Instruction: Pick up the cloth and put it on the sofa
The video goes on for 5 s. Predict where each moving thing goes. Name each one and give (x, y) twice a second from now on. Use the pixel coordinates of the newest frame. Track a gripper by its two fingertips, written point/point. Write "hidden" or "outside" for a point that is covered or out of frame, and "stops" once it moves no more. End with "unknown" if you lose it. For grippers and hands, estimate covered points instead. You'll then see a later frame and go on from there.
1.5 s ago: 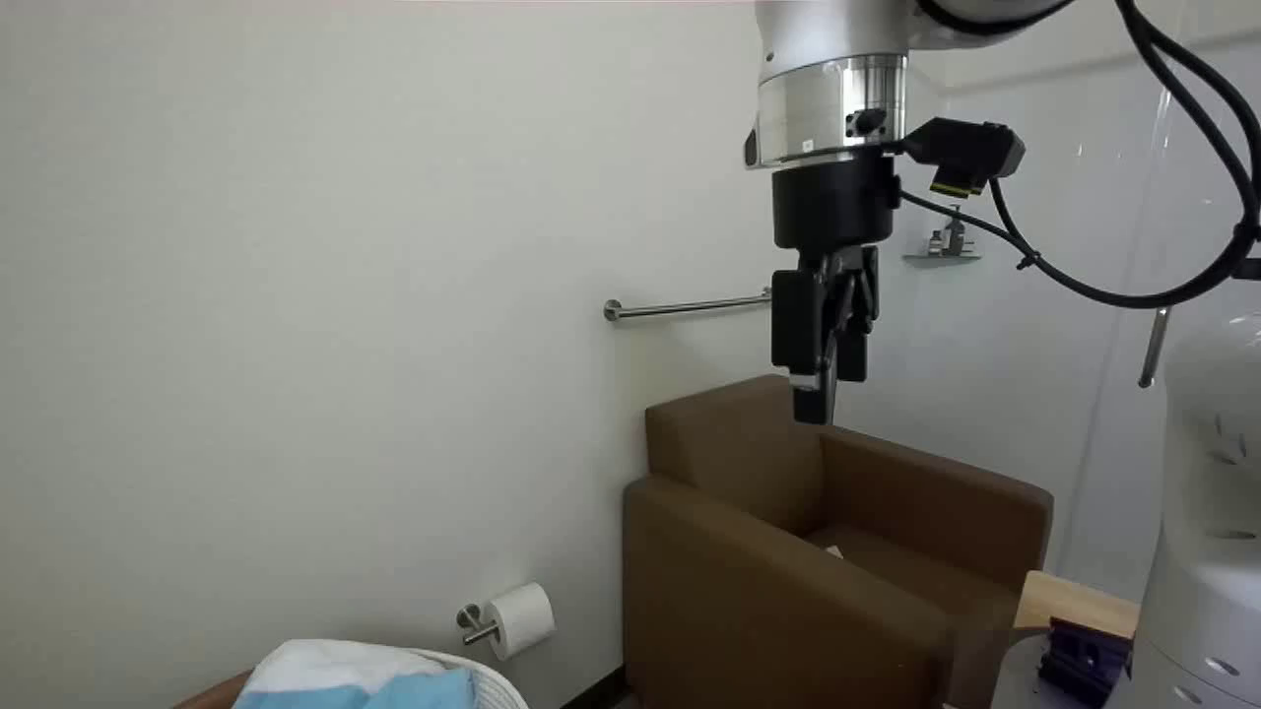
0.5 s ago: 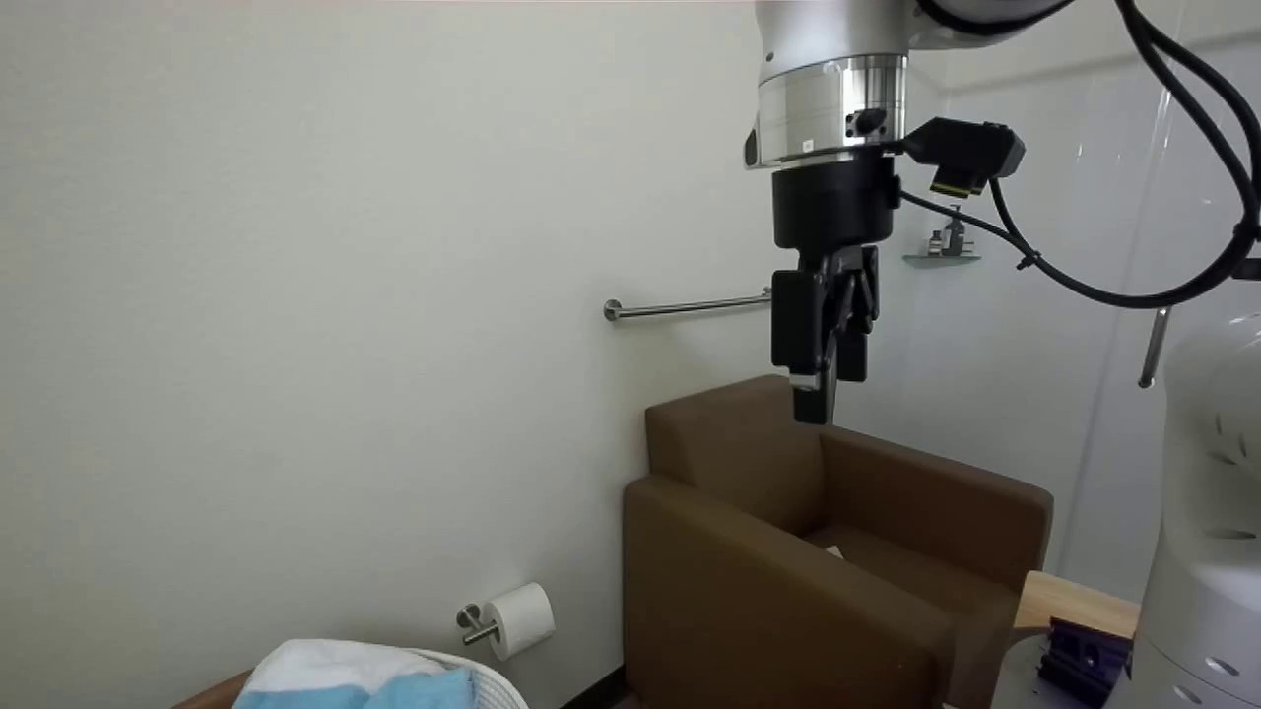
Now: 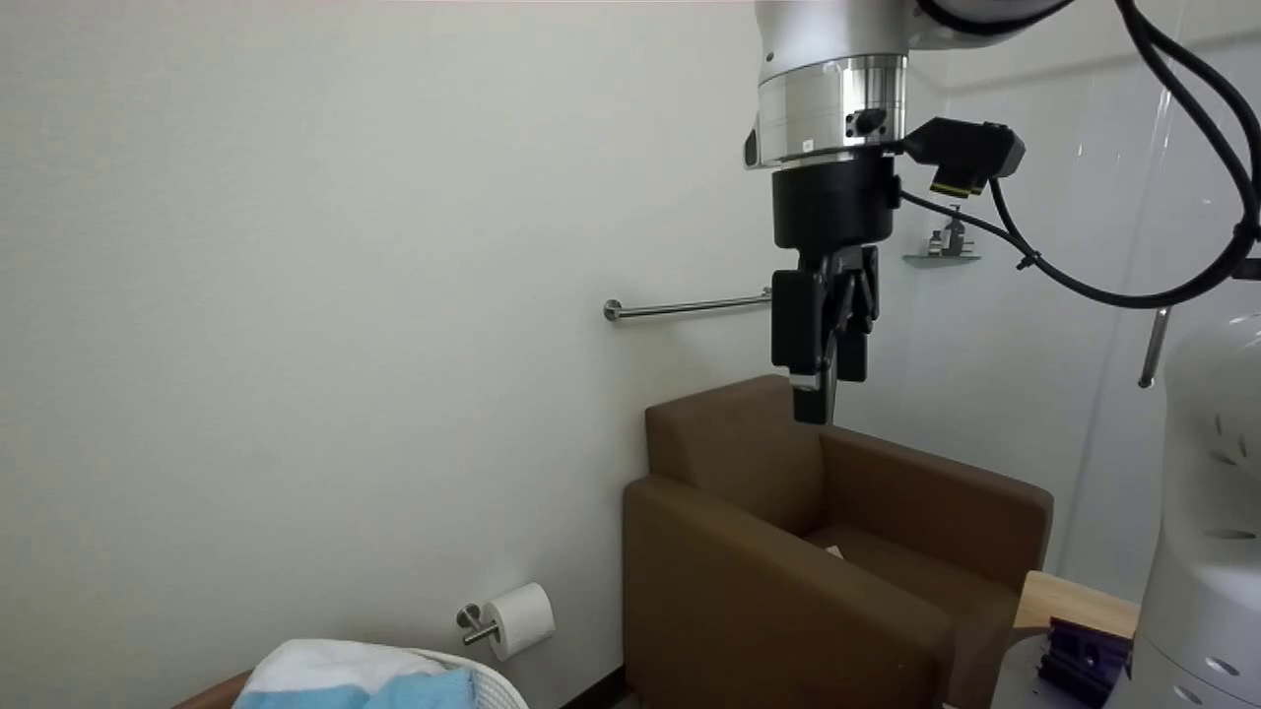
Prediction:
gripper: (851, 380)/(812, 420) (784, 396)/(737, 440) (635, 458)/(567, 509) (614, 477)/(543, 529) (518, 502)/(438, 553) (380, 614)/(278, 688) (320, 661)/outside outside outside outside outside

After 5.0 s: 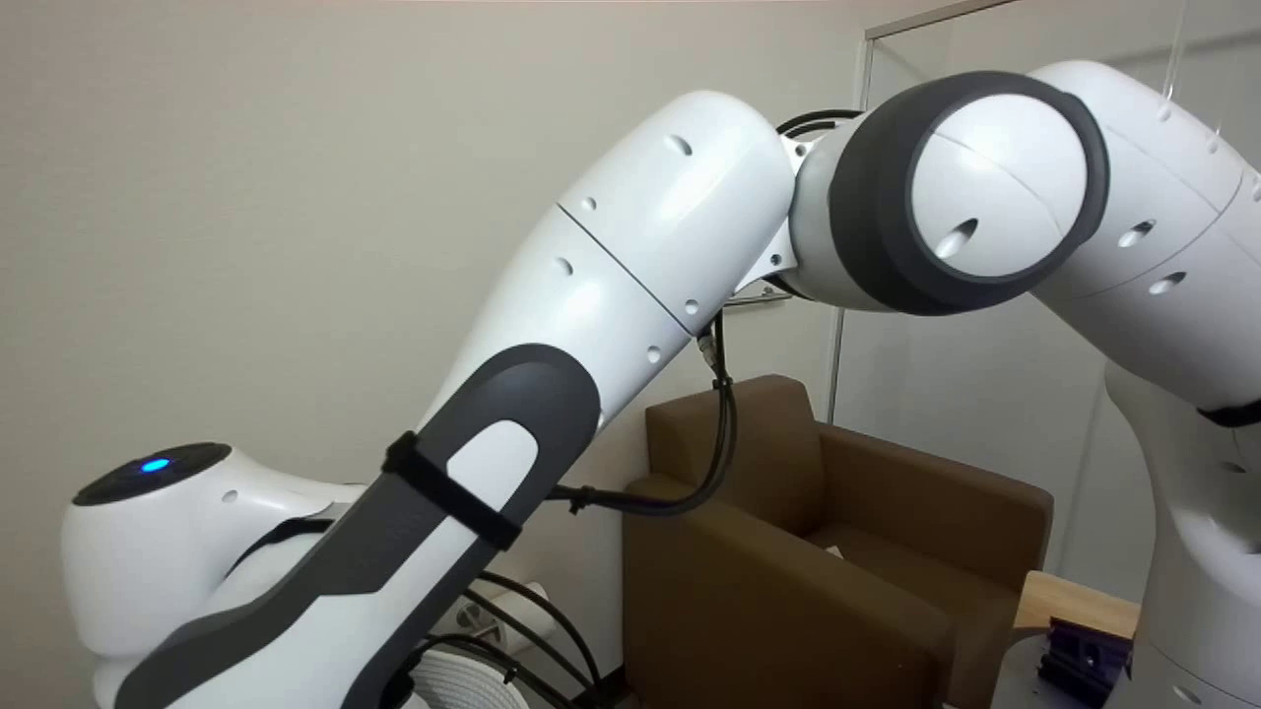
blue and white striped towel: hidden hidden hidden (285, 692) (283, 656) (285, 653) (308, 631) (346, 574) (384, 516) (416, 494) (424, 493)
gripper: outside outside outside (206, 627)/(193, 634) (258, 443)/(248, 447) (264, 484)/(254, 489) (311, 435)/(303, 440) (382, 318)/(375, 321) (436, 242)/(430, 244) (445, 221)/(438, 223) (431, 270)/(424, 272)

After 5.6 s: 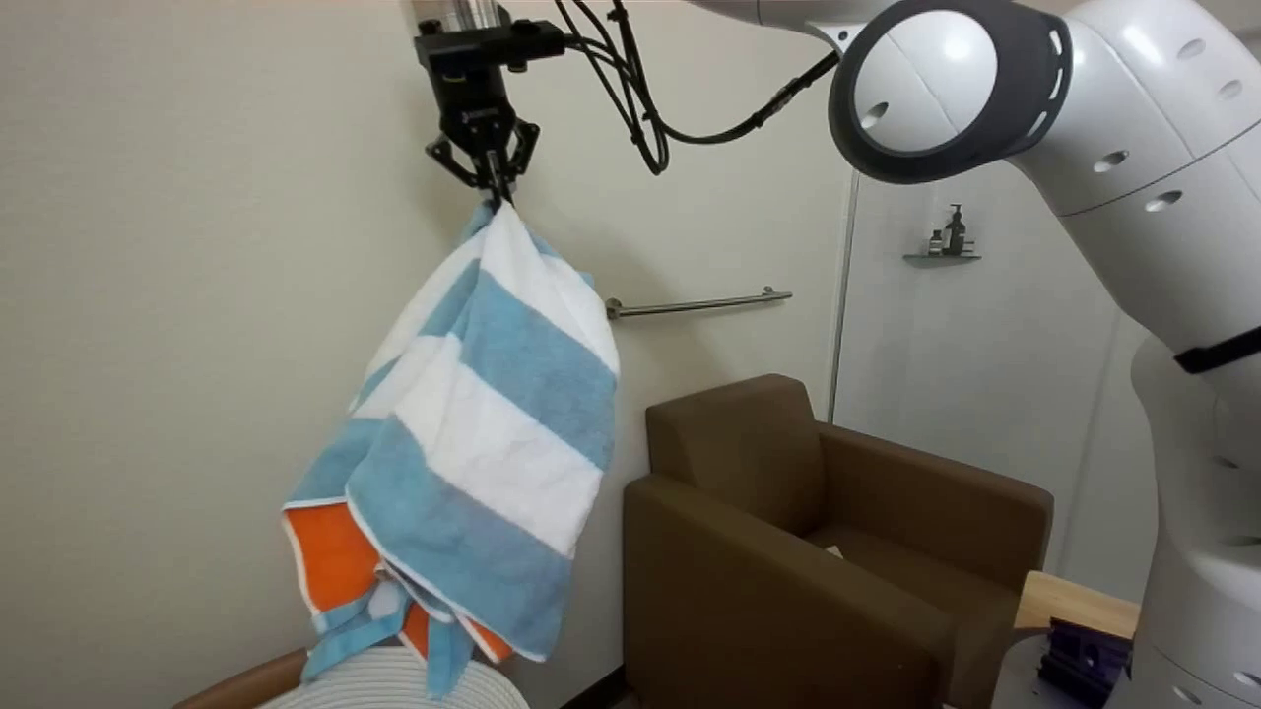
blue and white striped towel: (471, 457) (611, 366) (697, 327) (723, 339) (676, 383) (714, 404) (783, 402) (778, 408) (773, 434) (789, 454) (819, 463)
gripper: (510, 215)/(505, 217) (599, 180)/(595, 183) (725, 137)/(720, 140) (721, 146)/(717, 149) (686, 186)/(681, 189) (738, 226)/(734, 229) (795, 235)/(792, 238) (797, 237)/(794, 239) (785, 273)/(782, 276) (833, 295)/(831, 298) (883, 306)/(881, 308)

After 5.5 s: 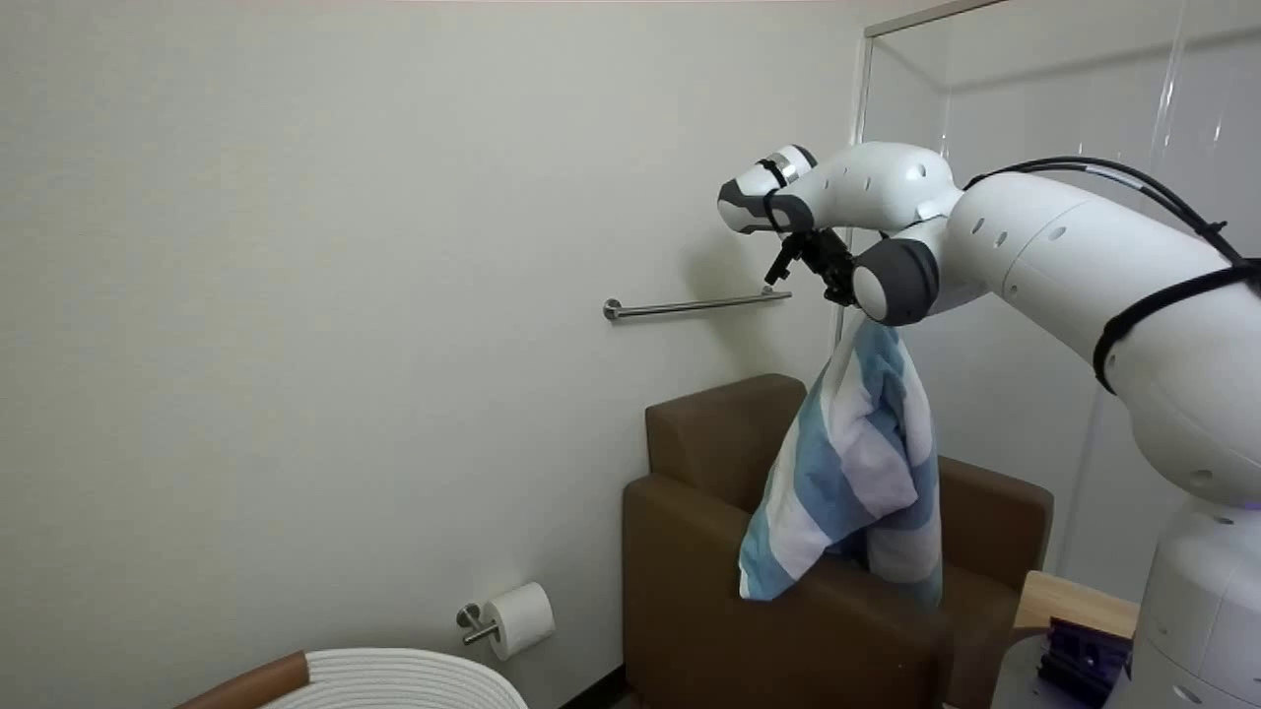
blue and white striped towel: (851, 473) (850, 471) (850, 469) (848, 467) (833, 467) (826, 456) (820, 443) (828, 469) (837, 501) (847, 534) (847, 536)
gripper: (878, 312)/(876, 314) (851, 322)/(849, 323) (866, 313)/(866, 313) (872, 311)/(872, 311) (855, 317)/(855, 316) (848, 311)/(849, 310) (844, 309)/(846, 308) (842, 314)/(844, 313) (846, 311)/(849, 309) (841, 300)/(858, 291) (825, 301)/(850, 288)

